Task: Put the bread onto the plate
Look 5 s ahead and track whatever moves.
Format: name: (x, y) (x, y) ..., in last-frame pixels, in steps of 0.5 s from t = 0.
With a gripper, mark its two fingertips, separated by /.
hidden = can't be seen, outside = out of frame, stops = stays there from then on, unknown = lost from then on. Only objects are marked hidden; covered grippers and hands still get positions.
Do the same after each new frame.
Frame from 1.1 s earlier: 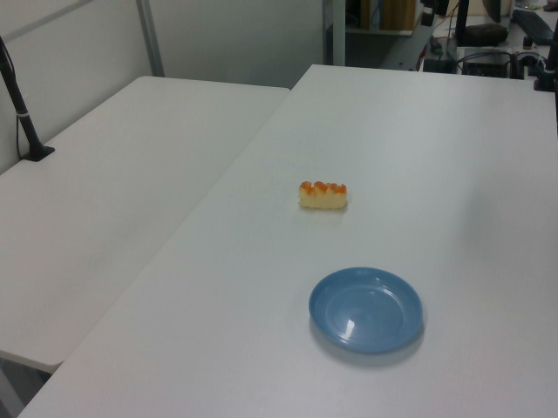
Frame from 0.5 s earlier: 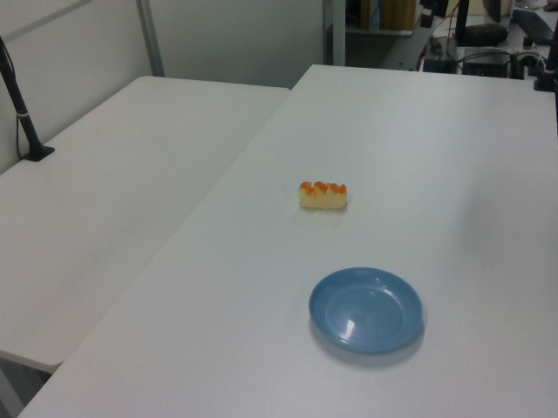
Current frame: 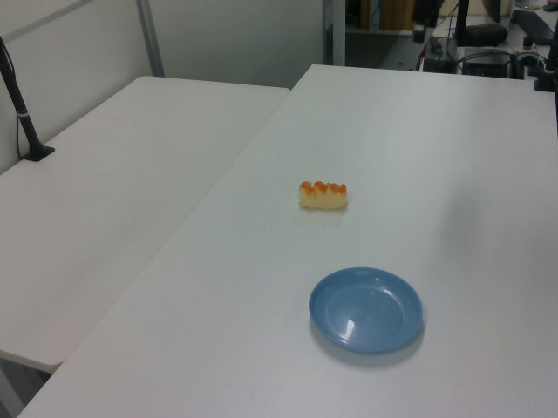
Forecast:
small toasted bread loaf: (323, 195) (323, 195) (323, 195) (322, 196) (322, 202) (338, 217) (361, 267) (363, 299) (365, 310) stops
gripper: (426, 29)/(415, 44) (377, 80)/(365, 96) (342, 154)/(327, 173) (337, 180)/(324, 203) (327, 196)/(321, 207) (348, 204)/(344, 217) (373, 257)/(367, 272) (376, 295)/(368, 311) (377, 277)/(358, 312) (394, 149)/(367, 172) (423, 55)/(399, 69)

